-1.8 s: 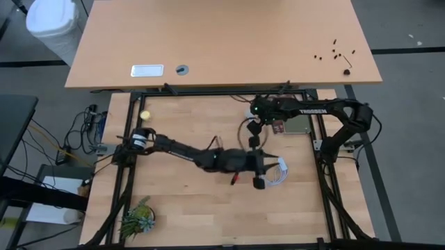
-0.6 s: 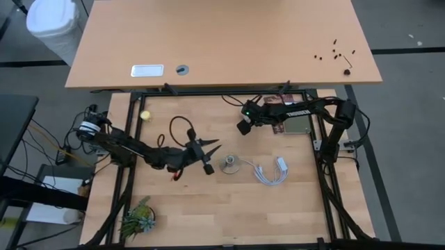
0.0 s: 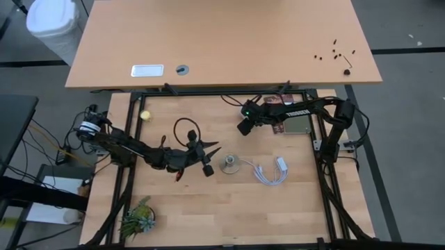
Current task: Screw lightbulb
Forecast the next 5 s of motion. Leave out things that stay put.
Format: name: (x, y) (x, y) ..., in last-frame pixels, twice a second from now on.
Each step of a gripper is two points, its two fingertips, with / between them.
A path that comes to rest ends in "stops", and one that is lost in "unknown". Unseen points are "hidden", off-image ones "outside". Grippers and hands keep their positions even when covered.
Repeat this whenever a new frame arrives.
white light bulb: hidden (232, 125) (229, 137) (220, 135) (222, 123) (232, 117) (246, 118) (254, 128) (252, 140) (243, 150) (244, 148)
robot's left gripper: (218, 142)/(220, 147) (213, 146)/(214, 151) (211, 156)/(213, 160) (213, 155)/(214, 159) (209, 149)/(212, 153) (211, 150)/(213, 154) (207, 150)/(210, 155) (200, 152)/(202, 157) (194, 158)/(195, 163) (190, 168)/(190, 170) (187, 171)/(187, 171)
robot's right gripper: (245, 122)/(250, 118) (241, 128)/(242, 126) (237, 142)/(239, 135) (233, 149)/(233, 136) (230, 138)/(232, 126) (230, 134)/(234, 123) (245, 145)/(248, 133) (259, 157)/(262, 143) (264, 164)/(264, 151) stops

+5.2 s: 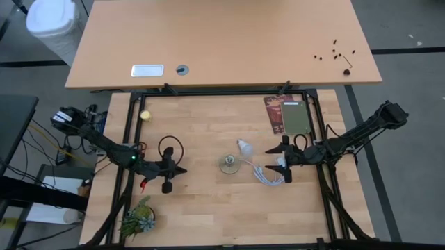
white light bulb: (245, 147) (250, 142) (252, 140) (250, 143) (244, 147) (243, 148) (247, 146) (251, 142) (251, 141) (248, 144) (244, 147)
robot's left gripper: (187, 171)/(187, 172) (188, 172)/(188, 172) (184, 170)/(184, 170) (179, 166)/(179, 166) (176, 163)/(176, 163) (177, 161)/(177, 161) (177, 158)/(177, 158) (178, 153)/(178, 153) stops
robot's right gripper: (265, 166)/(265, 152) (270, 167)/(270, 154) (272, 167)/(272, 154) (273, 164)/(273, 151) (276, 160)/(275, 147) (281, 155)/(279, 142) stops

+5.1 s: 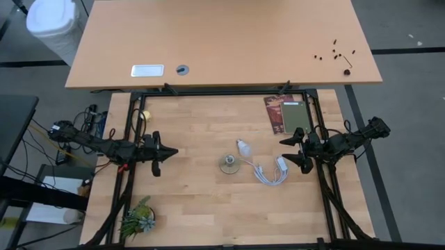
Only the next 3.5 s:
white light bulb: (243, 148) (246, 146) (249, 144) (251, 142) (249, 144) stops

